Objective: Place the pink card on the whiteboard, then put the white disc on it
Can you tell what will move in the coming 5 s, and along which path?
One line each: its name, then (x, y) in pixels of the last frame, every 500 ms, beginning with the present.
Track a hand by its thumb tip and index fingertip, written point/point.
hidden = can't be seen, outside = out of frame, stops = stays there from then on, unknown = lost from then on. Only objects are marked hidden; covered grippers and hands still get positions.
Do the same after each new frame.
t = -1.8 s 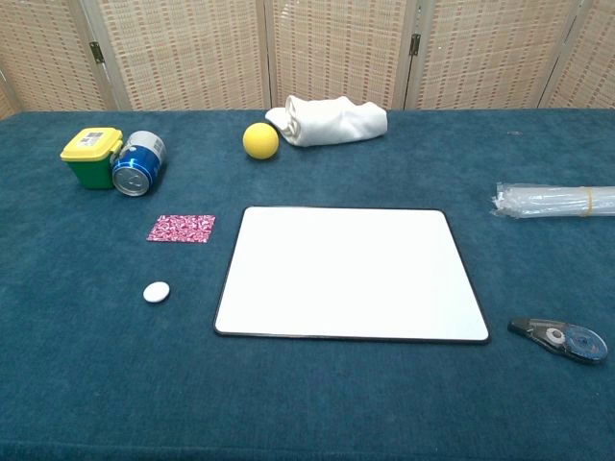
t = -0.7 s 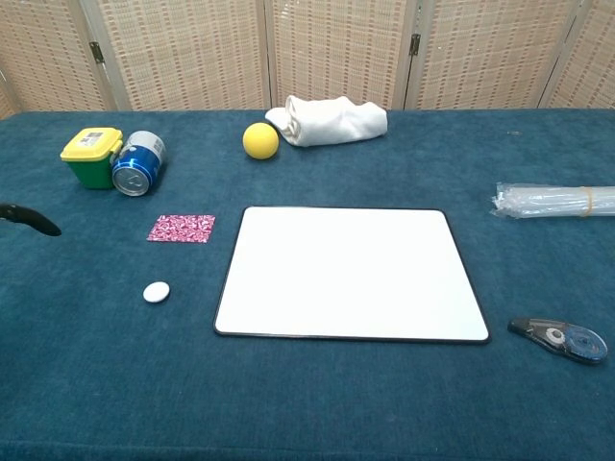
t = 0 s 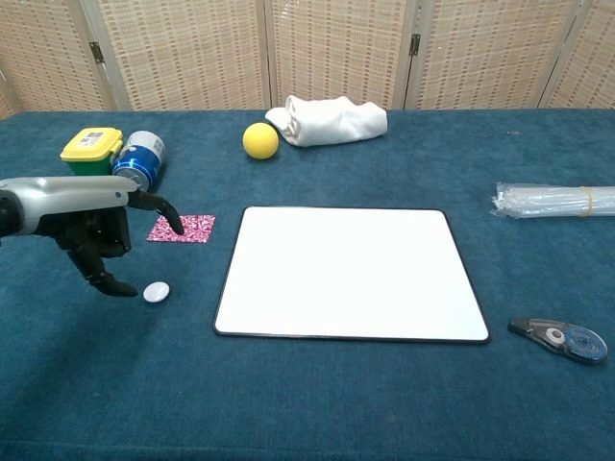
pink patterned card: (182, 229) (182, 229) (182, 229) (182, 229) (180, 229) (181, 230) (197, 228) (259, 238) (328, 257) (342, 258) (333, 255)
black and silver robot hand: (135, 293)/(181, 232) (162, 268)/(196, 218) (178, 242)/(201, 202) (179, 245)/(199, 211) (179, 245)/(195, 214) (180, 243)/(193, 215) (194, 241)/(209, 212) (257, 254)/(271, 219) (328, 274)/(340, 237) (342, 270)/(354, 234) (323, 258)/(340, 218)

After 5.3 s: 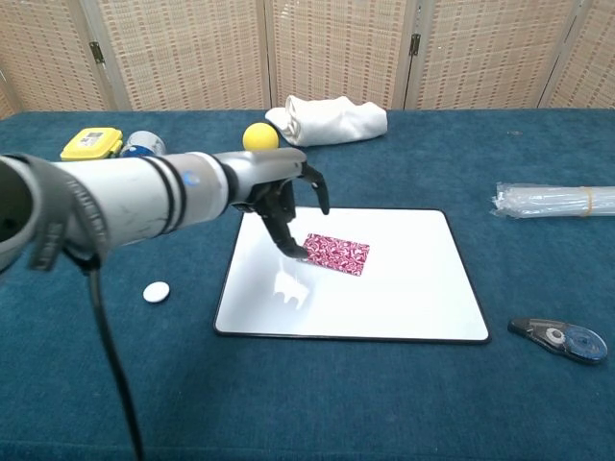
white disc: (157, 292) (157, 292) (157, 292) (157, 292) (157, 292) (159, 288) (183, 268) (253, 241) (314, 247) (346, 240) (357, 246)
black and silver robot hand: (306, 255)/(326, 212) (183, 283)/(199, 247) (156, 299)/(169, 265) (154, 304)/(164, 273) (156, 306)/(161, 277) (164, 304)/(164, 276) (187, 284)/(187, 256) (258, 258)/(257, 228) (318, 264)/(316, 234) (351, 255)/(348, 228) (360, 261)/(358, 234)

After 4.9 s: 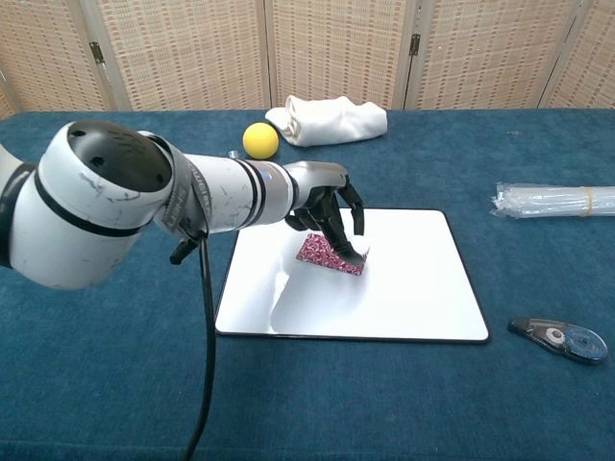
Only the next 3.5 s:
black and silver robot hand: (361, 261)/(358, 234) (356, 259)/(358, 233) (354, 253)/(361, 226) (268, 255)/(299, 201) (140, 268)/(201, 178) outside outside outside

